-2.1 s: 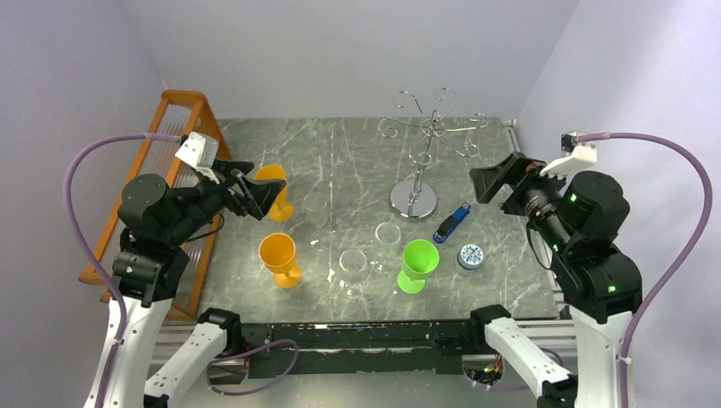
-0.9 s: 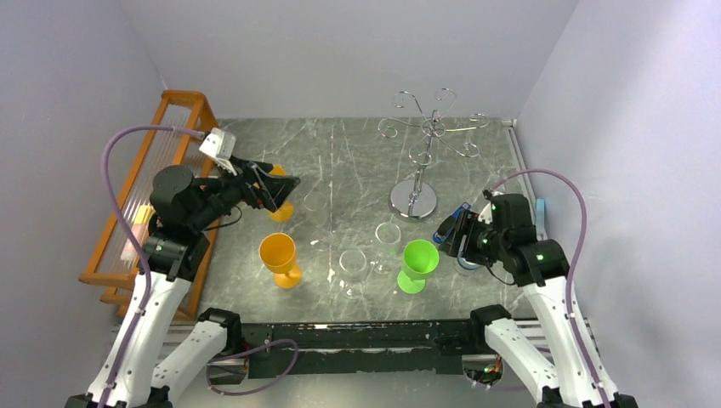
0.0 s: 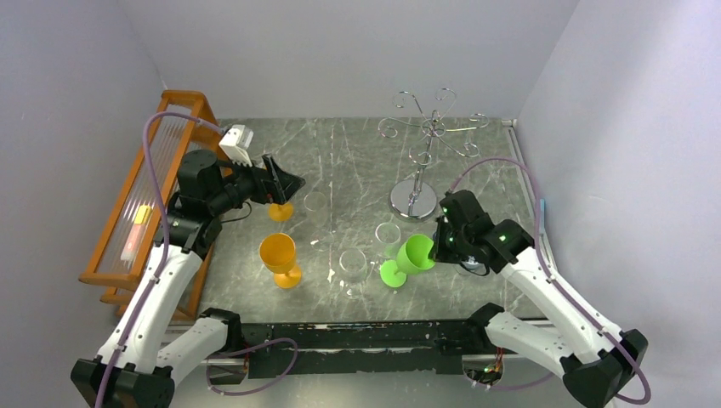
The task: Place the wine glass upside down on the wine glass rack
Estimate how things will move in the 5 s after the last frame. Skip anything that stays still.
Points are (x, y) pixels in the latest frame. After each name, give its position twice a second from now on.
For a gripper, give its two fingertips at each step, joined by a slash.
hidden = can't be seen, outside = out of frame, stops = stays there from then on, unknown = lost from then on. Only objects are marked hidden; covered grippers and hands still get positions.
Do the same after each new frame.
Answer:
green plastic wine glass: (409, 259) (439, 222) (415, 199) (357, 176) (314, 159) (304, 148) (295, 137) (293, 136) (292, 132) (286, 133) (286, 145)
robot's left gripper: (279, 176)/(303, 181) (275, 175)/(300, 178) (278, 177)/(301, 177) (264, 183)/(282, 168) (278, 177)/(284, 159) (265, 145)/(261, 129) (270, 124)/(268, 114) (282, 117)/(282, 115) (280, 111)/(280, 110) (284, 109)/(285, 110) (291, 126)/(292, 128)
robot's right gripper: (432, 256)/(432, 256) (465, 223)/(465, 223) (443, 198)/(443, 198) (388, 171)/(388, 171) (344, 155)/(344, 155) (333, 142)/(333, 142) (329, 138)/(329, 138) (324, 139)/(324, 139) (324, 175)/(345, 154) (334, 148)/(353, 138) (291, 125)/(309, 128)

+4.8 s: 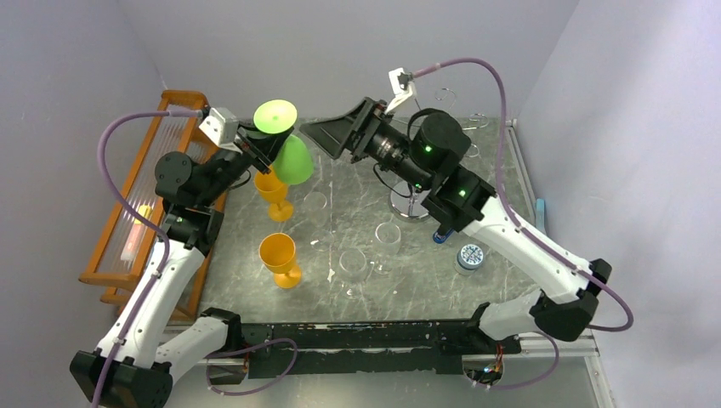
green plastic wine glass: (285, 143) (287, 147) (293, 129) (321, 101) (350, 106) (381, 115) (399, 115) (406, 115) stops
robot's left gripper: (290, 125)/(291, 126) (293, 131)/(294, 133) (281, 124)/(297, 140) (273, 131)/(298, 150) (280, 148)/(302, 166) stops
robot's right gripper: (303, 127)/(320, 126) (284, 128)/(296, 132) (291, 121)/(291, 121) (324, 85)/(324, 85) (348, 86)/(348, 86) (379, 98)/(379, 98) (402, 98)/(402, 98) (408, 96)/(408, 96) stops

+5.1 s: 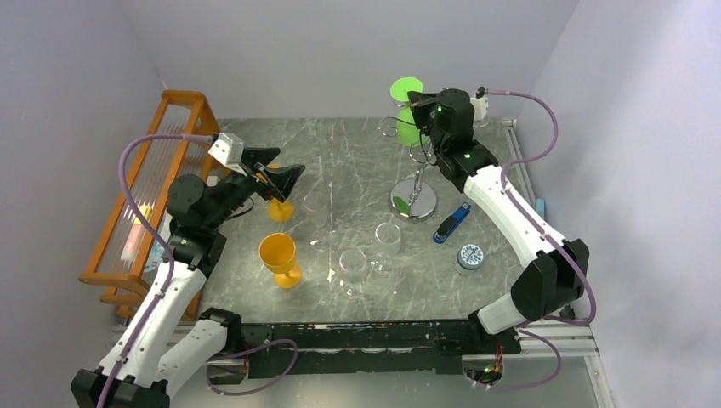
robot's left gripper: (280, 150)/(303, 166) (314, 102)/(326, 97) (384, 100)/(387, 89) (398, 95)/(400, 89) (403, 93)/(403, 93) (403, 89)/(403, 89) (395, 94)/(396, 93) (388, 97)/(389, 97) (382, 114)/(388, 103) (327, 126)/(345, 119) (318, 173)/(330, 178)
robot's right gripper: (412, 93)/(412, 93) (416, 96)/(416, 96) (418, 95)/(418, 95) (412, 95)/(412, 95) (411, 90)/(414, 99) (429, 90)/(433, 107) (428, 106)/(436, 119) (434, 137)/(450, 148) (430, 163)/(453, 171) (424, 183)/(447, 185) (419, 198)/(440, 201)

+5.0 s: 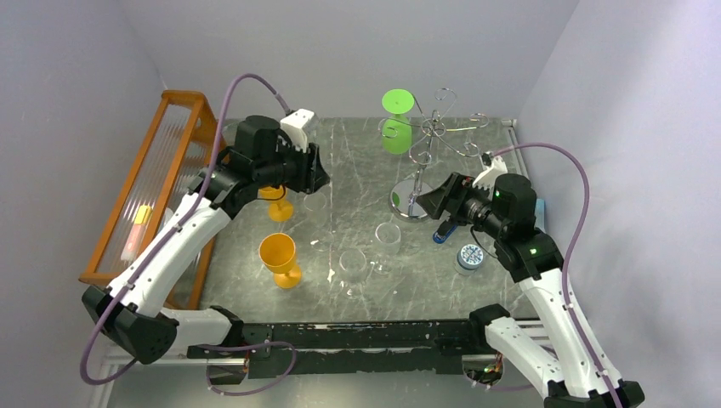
clear wine glass: (319, 216) (319, 216) (319, 216) (319, 197) (294, 160) (277, 145) (276, 140) (280, 144) (286, 147) (304, 157) (324, 182)
robot's left gripper: (318, 175)/(330, 180) (322, 204)/(332, 211) (324, 208)/(326, 210) (318, 194)/(320, 195) (291, 168)/(293, 170) (261, 163)/(264, 164) (256, 162)/(258, 164) (257, 169)/(259, 170) (258, 171)/(264, 176) (234, 179)/(258, 194) (287, 166)/(306, 189)
robot's right gripper: (419, 199)/(440, 202) (417, 200)/(436, 204) (417, 199)/(436, 205) (418, 192)/(433, 198) (402, 174)/(414, 182) (340, 171)/(350, 177) (304, 151)/(312, 163) (300, 131)/(302, 141) (295, 137)/(295, 137) (321, 133)/(321, 133) (328, 168)/(328, 168)

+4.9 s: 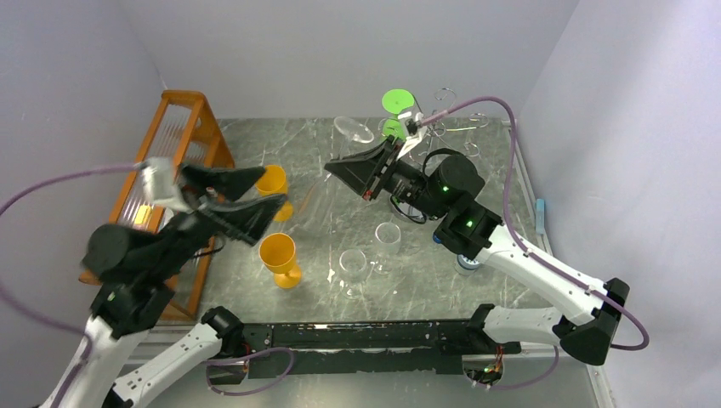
clear wine glass: (324, 180) (322, 192) (320, 203) (315, 205) (314, 201) (319, 201) (326, 199) (332, 194) (346, 186) (375, 168) (387, 165)
robot's left gripper: (267, 168)/(287, 193) (324, 170)/(332, 188) (335, 177)/(338, 184) (331, 185)/(332, 186) (326, 180)/(327, 182) (331, 181)/(331, 183) (333, 177)/(338, 187) (343, 183)/(344, 186) (359, 178)/(360, 180) (393, 160)/(394, 162) (407, 162)/(408, 164)
robot's right gripper: (330, 162)/(330, 162) (322, 187)/(322, 186) (312, 201)/(312, 200) (318, 205)/(324, 183) (335, 170)/(340, 165) (325, 170)/(325, 170) (331, 164)/(331, 164) (349, 151)/(349, 160) (408, 143)/(420, 147) (421, 142)/(437, 146) (420, 145)/(435, 149)

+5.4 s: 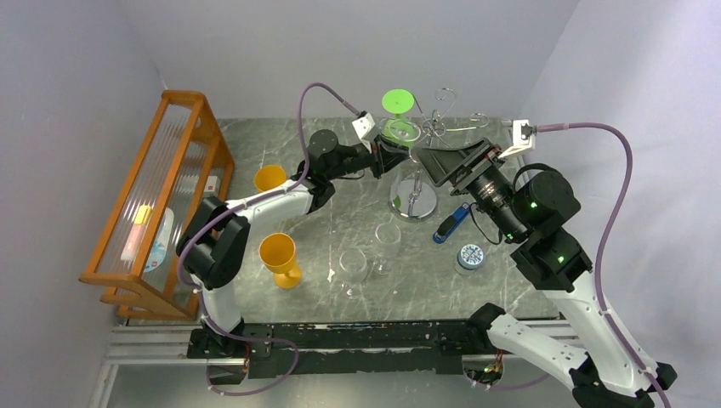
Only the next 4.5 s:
robot's left gripper: (412, 154)/(413, 156) (410, 149)/(411, 151) (402, 140)/(403, 142) (396, 140)/(397, 142) (397, 148)/(398, 150) (395, 152)/(402, 163) (357, 162)/(375, 180) (353, 203)/(367, 224) (393, 233)/(402, 251) (402, 243)/(409, 253)
robot's right gripper: (416, 147)/(432, 151) (410, 152)/(424, 156) (408, 154)/(421, 157) (408, 155)/(421, 159) (411, 159)/(424, 163) (416, 173)/(431, 179) (421, 178)/(438, 185) (429, 196)/(448, 206) (429, 224)/(447, 238) (427, 235)/(441, 249)

